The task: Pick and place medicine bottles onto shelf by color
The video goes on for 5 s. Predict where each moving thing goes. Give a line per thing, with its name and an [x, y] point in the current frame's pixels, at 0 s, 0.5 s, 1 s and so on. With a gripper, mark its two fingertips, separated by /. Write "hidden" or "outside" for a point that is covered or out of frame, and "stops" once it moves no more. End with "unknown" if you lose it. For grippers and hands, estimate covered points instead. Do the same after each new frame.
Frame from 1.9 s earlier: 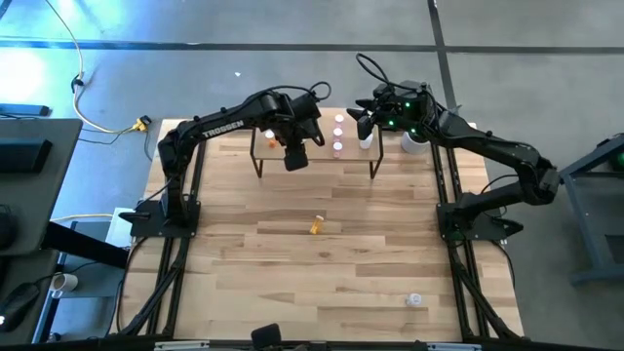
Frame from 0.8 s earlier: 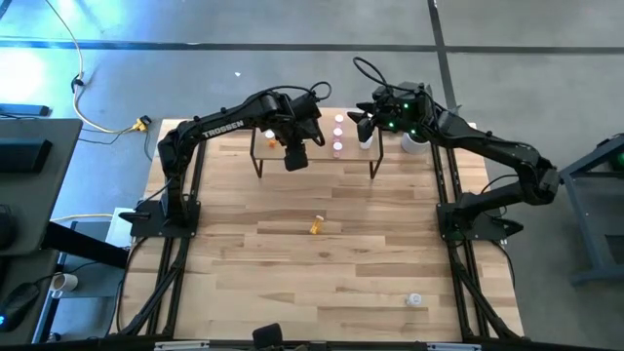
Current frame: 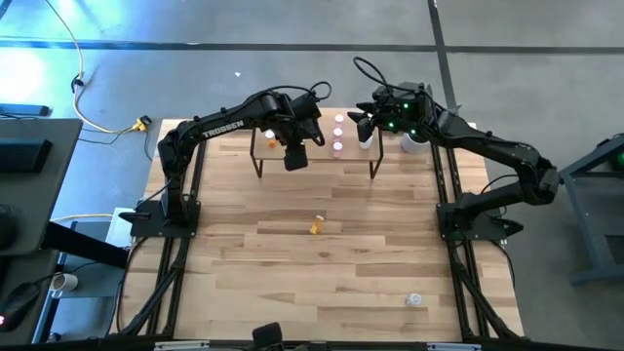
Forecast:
robot's left gripper: [299, 144]/[301, 152] [300, 141]/[301, 149] [302, 140]/[304, 147] [300, 137]/[302, 145] [297, 139]/[298, 147] [287, 140]/[289, 148] [282, 145]/[284, 153] [282, 166]/[283, 174] [291, 188]/[291, 197] stops
robot's right gripper: [348, 113]/[356, 106] [348, 113]/[356, 106] [348, 113]/[356, 106] [348, 113]/[356, 106] [348, 113]/[356, 106] [347, 115]/[354, 108] [341, 145]/[347, 137] [348, 193]/[356, 186] [371, 234]/[381, 228] [396, 265]/[407, 260] [417, 281]/[426, 274]

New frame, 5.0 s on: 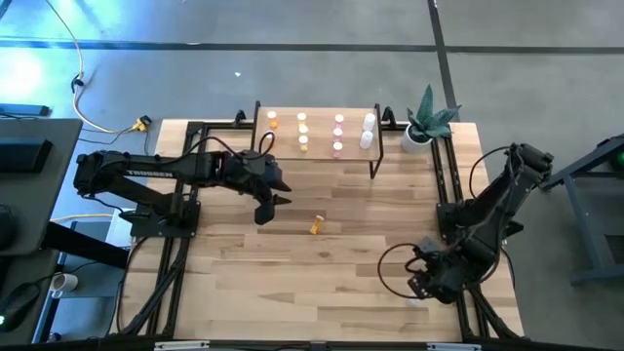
robot's left gripper: [291, 193]/[291, 202] [291, 191]/[292, 200] [291, 191]/[292, 199] [291, 191]/[292, 199] [291, 191]/[292, 199] [290, 185]/[291, 193] [289, 178]/[290, 186] [289, 172]/[290, 181] stops
robot's right gripper: [417, 281]/[426, 274] [413, 298]/[421, 288] [412, 300]/[420, 290] [411, 301]/[417, 292] [411, 302]/[416, 296] [394, 291]/[399, 285] [356, 247]/[362, 242] [350, 192]/[356, 187] [361, 153]/[366, 147] stops

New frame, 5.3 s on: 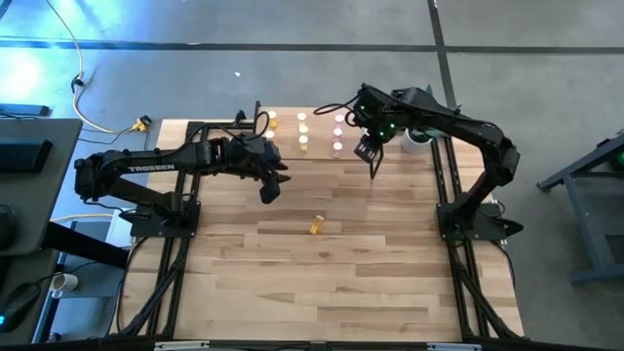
robot's left gripper: [288, 170]/[290, 178] [288, 170]/[290, 178] [288, 170]/[290, 178] [288, 170]/[290, 177] [288, 170]/[290, 177] [288, 170]/[290, 177] [288, 170]/[291, 177] [278, 168]/[281, 176] [257, 156]/[260, 165] [241, 146]/[244, 155] [237, 150]/[239, 159]
robot's right gripper: [366, 146]/[370, 140] [371, 147]/[375, 140] [370, 154]/[374, 148] [368, 153]/[371, 147] [370, 151]/[374, 141] [368, 152]/[373, 142] [366, 150]/[371, 141] [358, 147]/[364, 138] [347, 166]/[357, 161] [332, 186]/[345, 184] [308, 215]/[320, 215]

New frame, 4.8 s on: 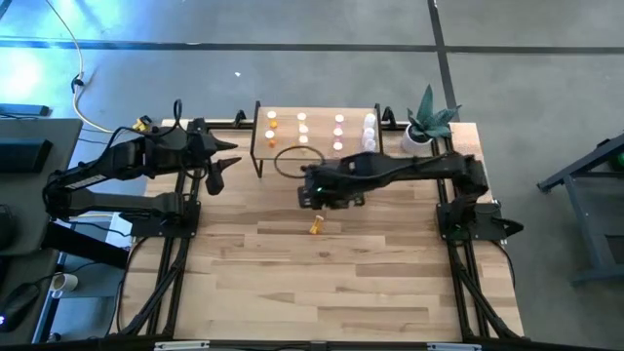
amber pill bottle with white cap: [317, 225] [317, 225] hidden hidden hidden hidden hidden [250, 205] stops
robot's left gripper: [239, 148]/[241, 157] [236, 151]/[239, 160] [236, 151]/[239, 160] [236, 151]/[239, 160] [234, 153]/[237, 162] [228, 169]/[230, 178] [226, 174]/[228, 186] [229, 189]/[228, 201] [236, 193]/[236, 204] stops
robot's right gripper: [314, 203]/[326, 203] [308, 224]/[320, 224] [306, 229]/[317, 230] [308, 228]/[320, 230] [312, 232]/[318, 232] [298, 239]/[303, 238] [266, 224]/[271, 221] [253, 212]/[256, 207] [254, 216]/[255, 211] stops

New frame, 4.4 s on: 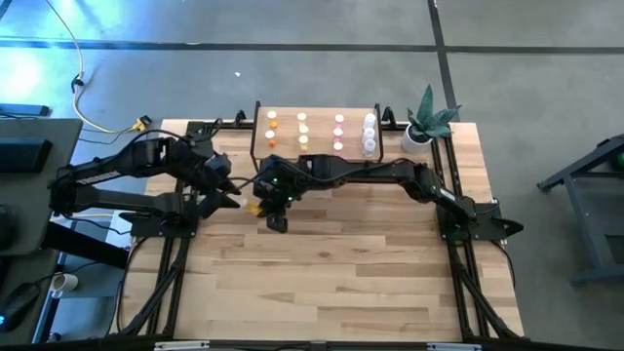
amber pill bottle with white cap: [250, 206] [249, 205] [249, 205] [248, 205] [248, 205] [246, 196] [242, 182] [239, 168] [250, 154] [266, 141] hidden
robot's left gripper: [240, 196]/[240, 206] [239, 193]/[238, 204] [244, 195]/[244, 206] [245, 201]/[244, 206] [245, 201]/[244, 206] [244, 200]/[244, 205] [235, 188]/[235, 194] [232, 166]/[232, 173] [245, 156]/[245, 163] [259, 141]/[260, 148] [265, 146]/[266, 152]
robot's right gripper: [258, 214]/[259, 210] [258, 215]/[258, 211] [256, 214]/[256, 209] [255, 214]/[256, 209] [255, 214]/[256, 209] [255, 212]/[258, 202] [261, 195]/[266, 184] [273, 165]/[281, 154] [290, 137]/[299, 127] [309, 121]/[318, 111] [321, 110]/[329, 100]

